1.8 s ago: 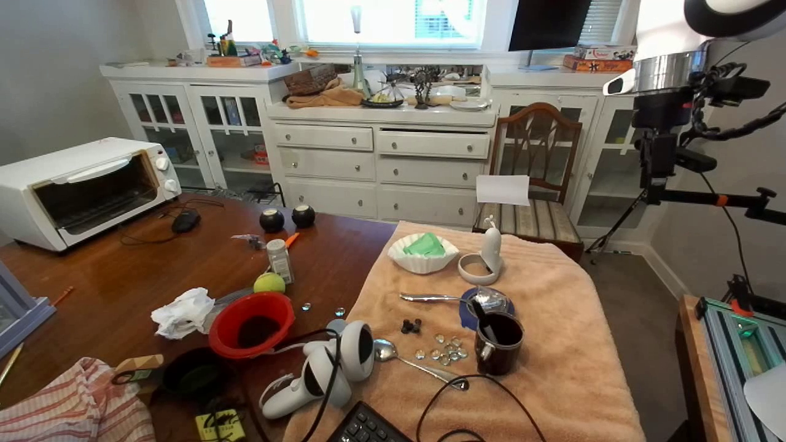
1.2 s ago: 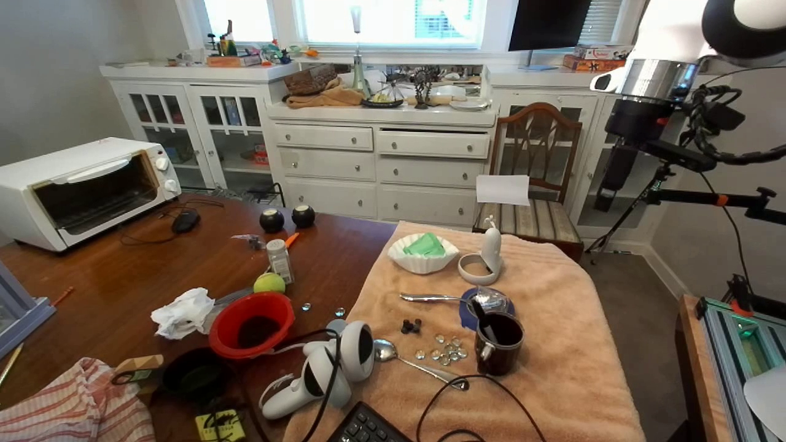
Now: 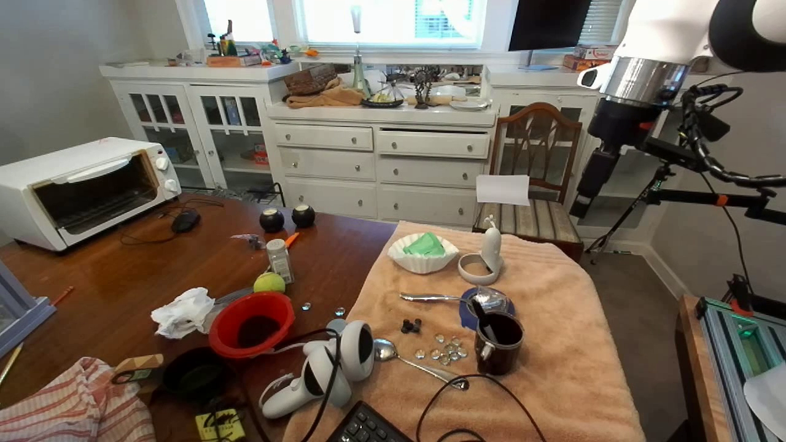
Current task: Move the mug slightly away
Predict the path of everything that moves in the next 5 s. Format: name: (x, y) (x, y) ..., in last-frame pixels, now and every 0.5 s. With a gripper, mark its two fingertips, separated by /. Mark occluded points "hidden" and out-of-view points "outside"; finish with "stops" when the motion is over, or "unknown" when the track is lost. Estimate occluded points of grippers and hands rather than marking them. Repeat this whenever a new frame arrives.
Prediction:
dark brown mug: (497, 344) (497, 344) (497, 344) (497, 344) (497, 344) (498, 346) (498, 347) (498, 346) (497, 324) (495, 290) (473, 272)
gripper: (585, 199)/(577, 216) (557, 231)/(543, 252) (548, 268)/(532, 292) (543, 296)/(522, 319) (530, 310)/(512, 327) (524, 316)/(510, 330) (520, 324)/(511, 333) (512, 329)/(510, 331) (518, 307)/(515, 308) (523, 269)/(519, 269) (502, 254)/(498, 253)

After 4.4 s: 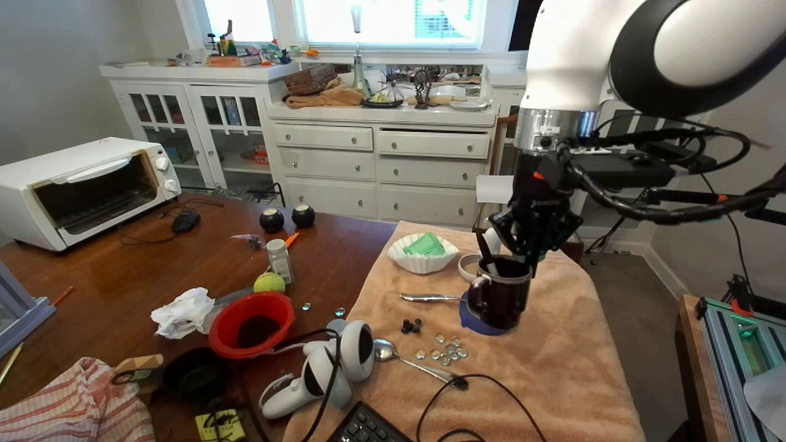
dark brown mug: (500, 293) (477, 276) (454, 260) (426, 254) (416, 251) (417, 257) (417, 262) (417, 260) (415, 254) (409, 251) (404, 262)
gripper: (528, 276)/(523, 277) (503, 253)/(498, 252) (477, 251)/(473, 249) (451, 252)/(447, 251) (435, 252)/(432, 250) (433, 264)/(431, 262) (436, 264)/(432, 263) (438, 254)/(435, 253) (432, 251)/(430, 250) (427, 247)/(424, 246) (422, 257)/(419, 256)

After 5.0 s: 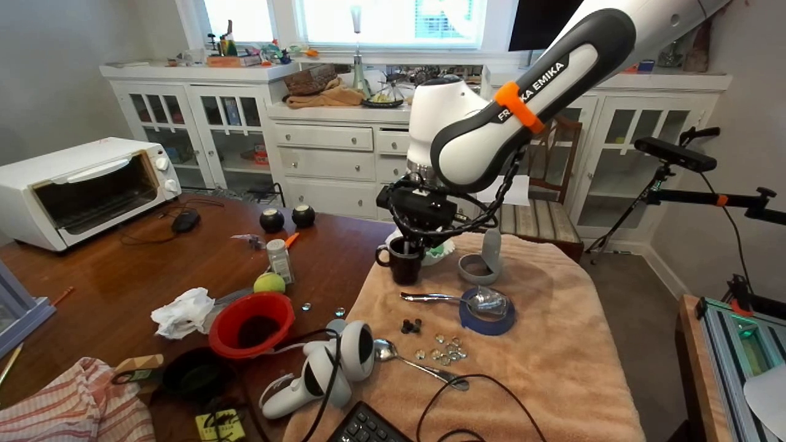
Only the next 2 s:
gripper: (422, 257)/(419, 256) (425, 264)/(422, 263) (430, 265)/(418, 261) (453, 224)/(414, 219) (489, 161)/(445, 164)

